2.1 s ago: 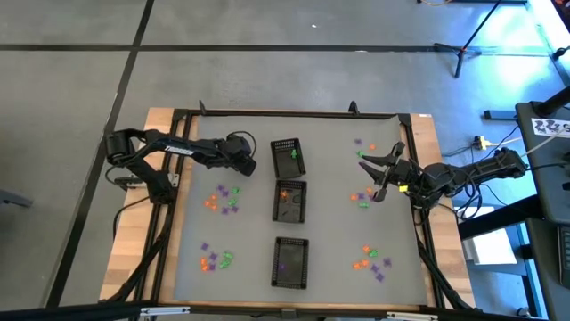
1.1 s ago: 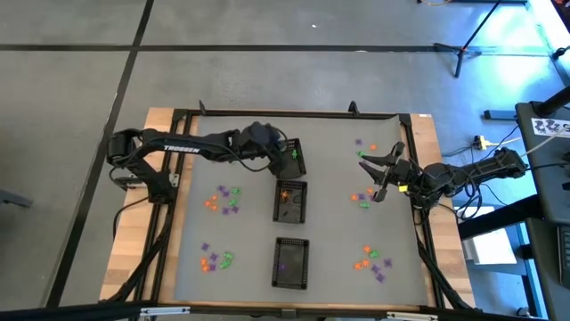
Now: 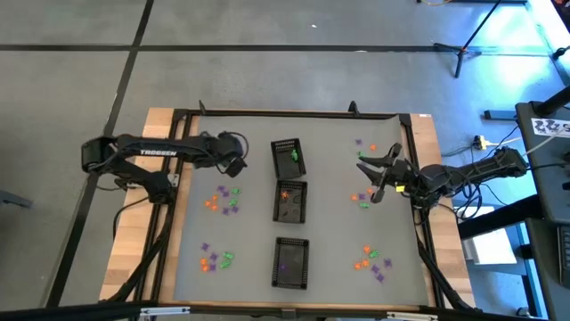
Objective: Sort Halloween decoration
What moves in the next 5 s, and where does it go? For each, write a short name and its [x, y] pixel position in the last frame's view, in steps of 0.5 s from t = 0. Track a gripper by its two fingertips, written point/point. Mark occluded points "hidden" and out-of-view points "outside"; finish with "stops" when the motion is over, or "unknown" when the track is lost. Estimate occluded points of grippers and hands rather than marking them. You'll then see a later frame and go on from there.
purple toy spider: hidden hidden hidden hidden hidden [283, 225] [295, 248] stops
robot's left gripper: [224, 149]/[229, 154] [210, 157]/[216, 160] [212, 159]/[217, 161] [216, 160]/[217, 160] [259, 173]/[259, 173] [283, 233]/[283, 233] [293, 249]/[292, 252] [286, 233]/[285, 242] [253, 174]/[259, 180] [234, 166]/[242, 170] [229, 161]/[237, 162]

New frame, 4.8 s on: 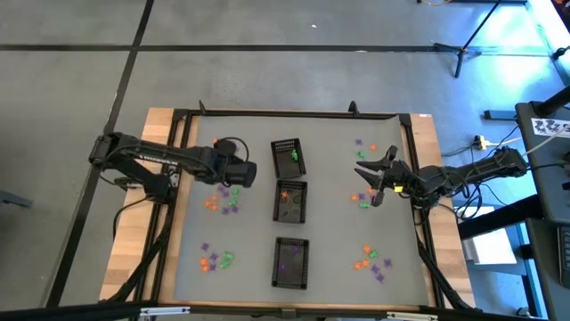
robot's left gripper: [231, 161]/[238, 163] [223, 160]/[230, 159] [221, 157]/[228, 157] [219, 158]/[226, 157] [218, 159]/[224, 157] [223, 159]/[223, 159] [229, 167]/[229, 167] [252, 201]/[252, 201] [278, 234]/[278, 234] [287, 253]/[287, 253] [288, 253]/[291, 255]

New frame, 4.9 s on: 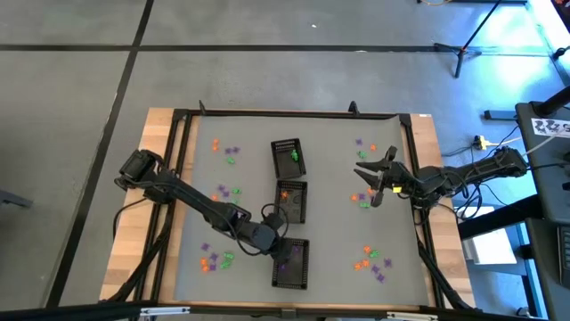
robot's left gripper: [288, 254]/[290, 255] [280, 241]/[288, 246] [237, 203]/[250, 204] [233, 190]/[244, 190] [233, 191]/[244, 190] [234, 192]/[244, 191] [241, 192]/[242, 192] [242, 190]/[243, 189] [233, 184]/[242, 185] [236, 186]/[244, 188] [233, 189]/[242, 192]

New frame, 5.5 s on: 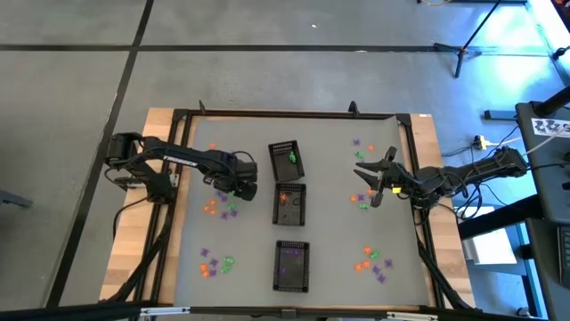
robot's left gripper: [231, 190]/[239, 194] [232, 191]/[240, 194] [234, 192]/[237, 192] [245, 186]/[246, 186] [275, 158]/[276, 158] [288, 159]/[288, 159] [282, 160]/[291, 162] [252, 165]/[265, 164] [232, 158]/[242, 156] [230, 156]/[234, 155] [228, 156]/[231, 155]

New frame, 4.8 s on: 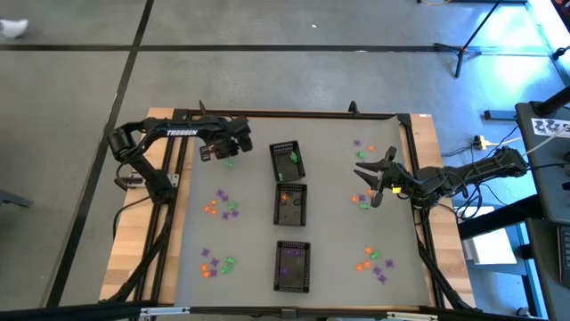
purple toy spider: hidden [226, 154] hidden hidden hidden hidden hidden hidden hidden hidden [289, 258]
robot's left gripper: [230, 156]/[232, 155] [225, 154]/[231, 153] [224, 156]/[232, 154] [228, 157]/[229, 157] [231, 158]/[231, 158] [243, 174]/[243, 174] [274, 217]/[274, 217] [300, 244]/[300, 244] [292, 253]/[292, 253] [291, 255]/[297, 258] [251, 201]/[265, 204]

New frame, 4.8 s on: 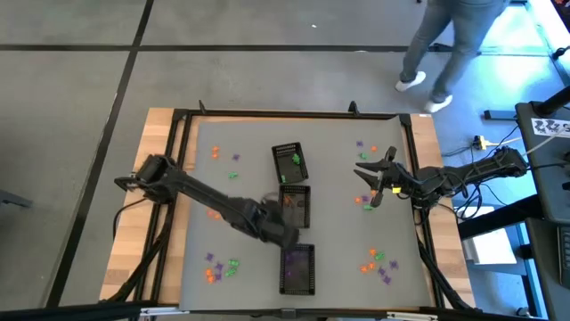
robot's left gripper: [272, 231]/[284, 235] [227, 172]/[241, 172] [218, 156]/[230, 153] [211, 153]/[222, 148] [209, 157]/[219, 151] [211, 154]/[221, 147] [215, 151]/[217, 150] [221, 154]/[221, 154] [239, 158]/[239, 158] [275, 185]/[275, 185] [303, 202]/[303, 202]

